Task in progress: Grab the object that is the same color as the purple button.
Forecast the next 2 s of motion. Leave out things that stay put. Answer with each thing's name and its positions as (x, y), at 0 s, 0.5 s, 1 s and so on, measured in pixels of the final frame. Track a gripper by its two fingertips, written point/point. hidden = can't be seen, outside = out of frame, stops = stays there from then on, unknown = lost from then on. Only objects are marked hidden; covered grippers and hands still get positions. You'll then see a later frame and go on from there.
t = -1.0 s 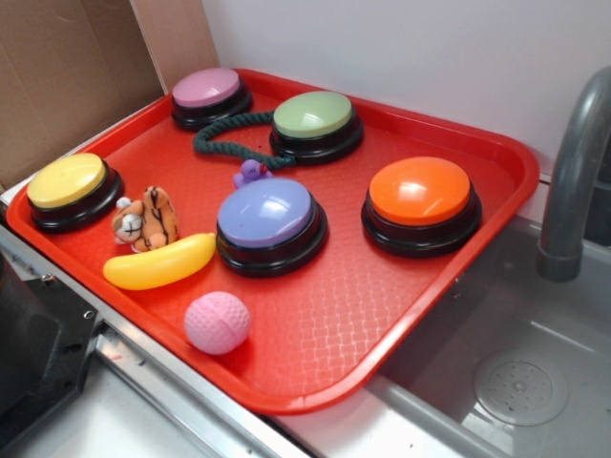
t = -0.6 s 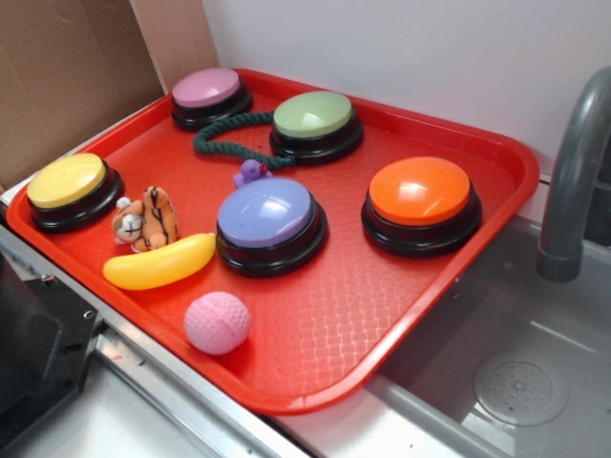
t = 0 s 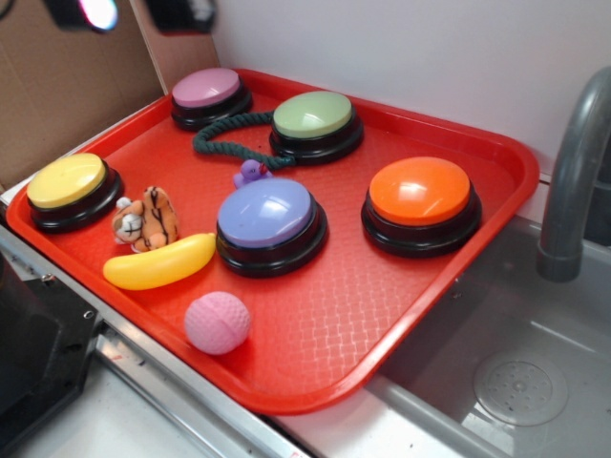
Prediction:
robot's right gripper: (117, 38)/(196, 37) (199, 110)/(279, 104) (224, 159)/(297, 150) (226, 186)/(293, 174) (237, 186)/(282, 178)

